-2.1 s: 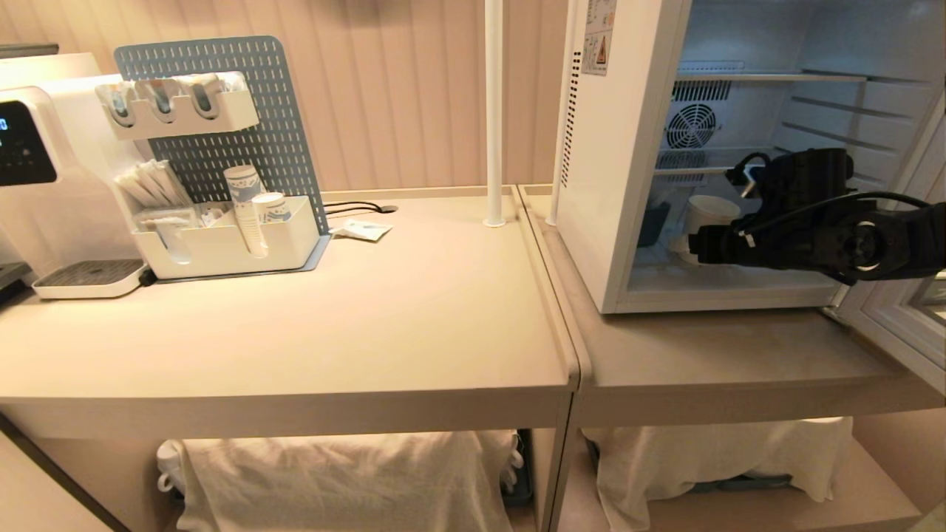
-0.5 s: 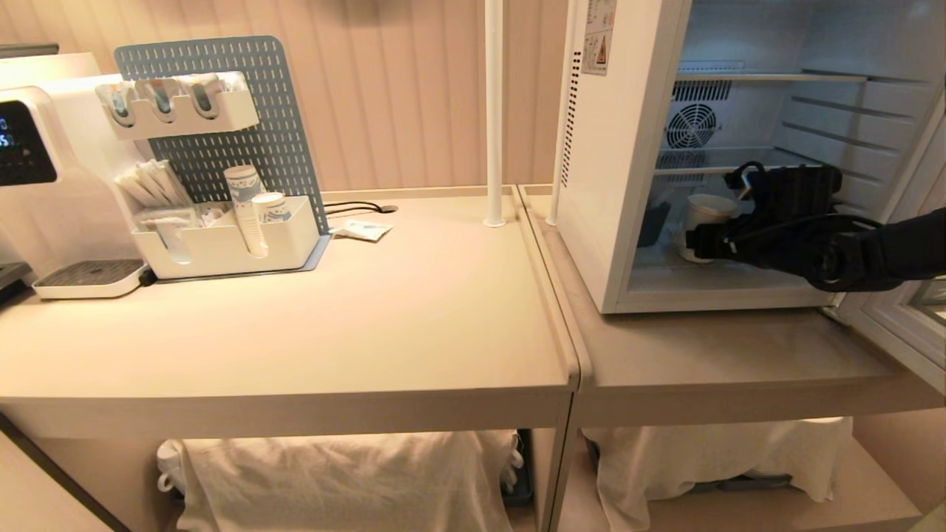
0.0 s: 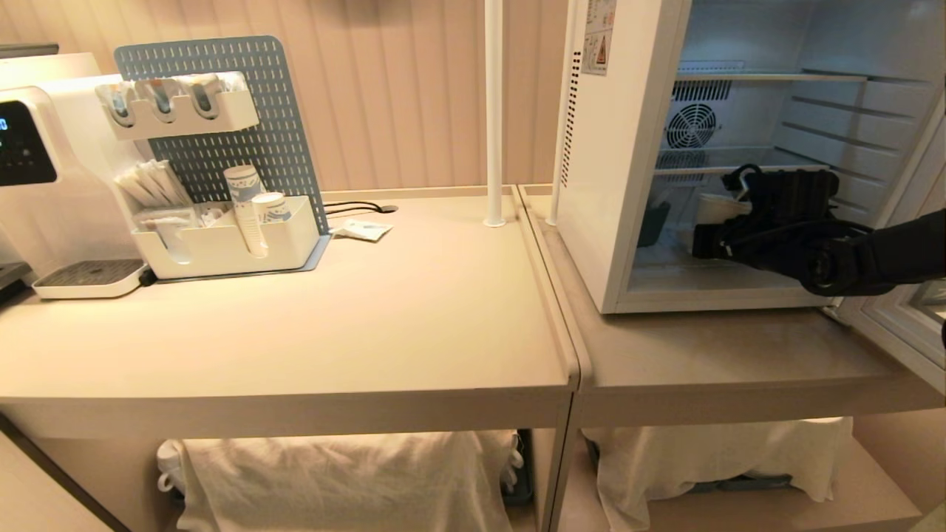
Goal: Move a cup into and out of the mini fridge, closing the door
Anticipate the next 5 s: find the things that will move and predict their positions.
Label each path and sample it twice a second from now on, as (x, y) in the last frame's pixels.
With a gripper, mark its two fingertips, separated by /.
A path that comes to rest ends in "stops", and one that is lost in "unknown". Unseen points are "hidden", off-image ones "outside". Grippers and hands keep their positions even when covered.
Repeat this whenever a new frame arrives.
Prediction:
white paper cup with blue print: (718, 226) (729, 216) (814, 201) hidden hidden hidden hidden hidden hidden hidden hidden
robot's right gripper: (678, 230)/(712, 228) (688, 223)/(716, 222) (789, 226)/(828, 222) outside outside outside outside stops

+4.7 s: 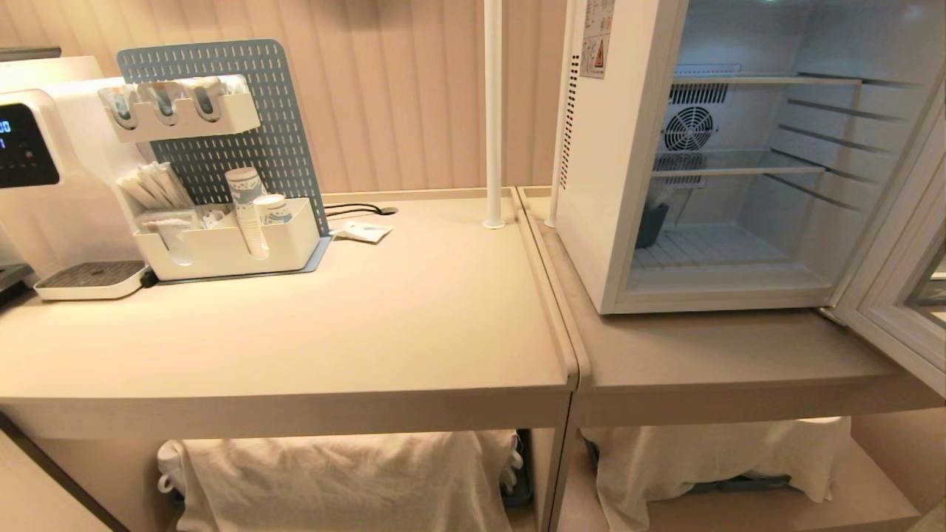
robot's right gripper: outside outside outside outside outside outside outside outside outside outside (809, 238)/(840, 252)

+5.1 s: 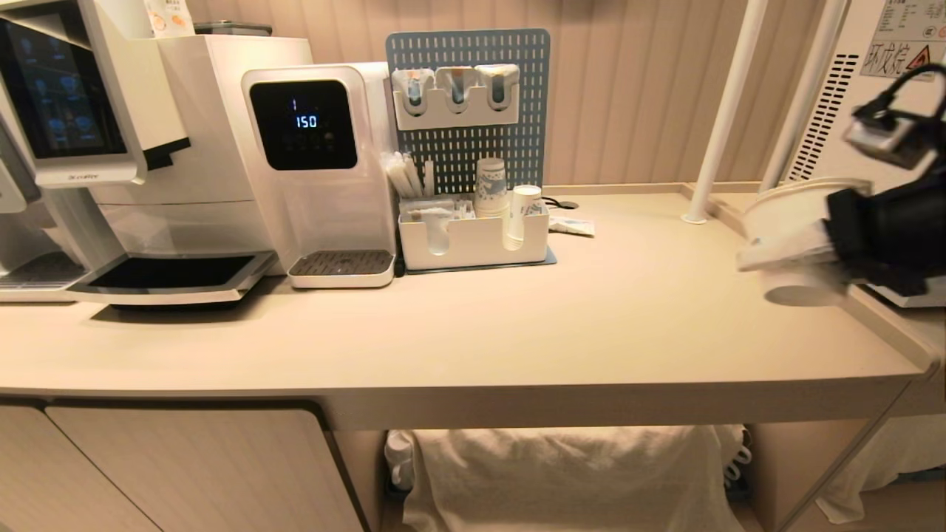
white paper cup with blue print: (806, 241) (671, 244) (653, 260) (644, 277) stops
robot's right gripper: (735, 256)/(766, 268) (626, 254)/(652, 255) (613, 261)/(639, 258) (609, 277)/(634, 273) (603, 292)/(644, 285) (628, 293)/(680, 283) (731, 278)/(753, 274) (932, 406)/(934, 406) outside outside outside

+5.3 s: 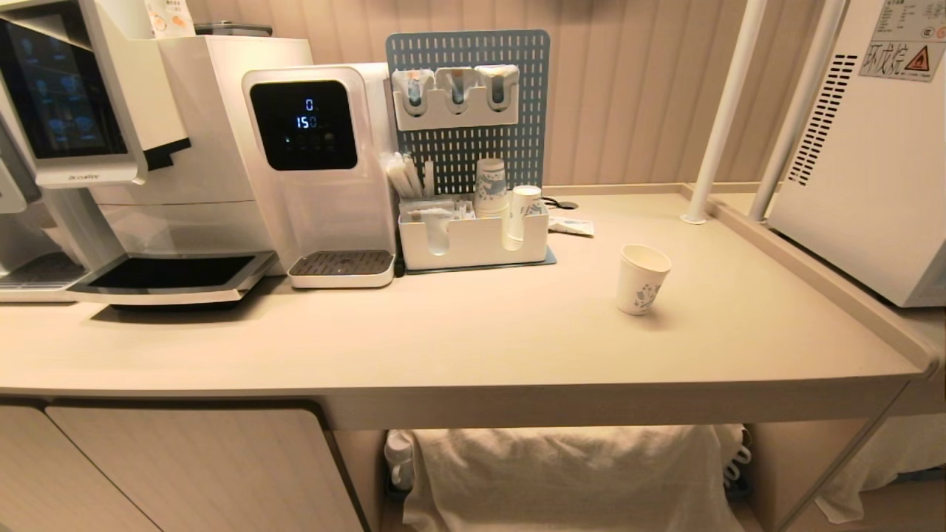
white paper cup with blue print: (643, 278) (643, 278) (608, 275) (550, 274) (488, 276) (426, 277) (365, 278) (321, 279) (313, 279) stops

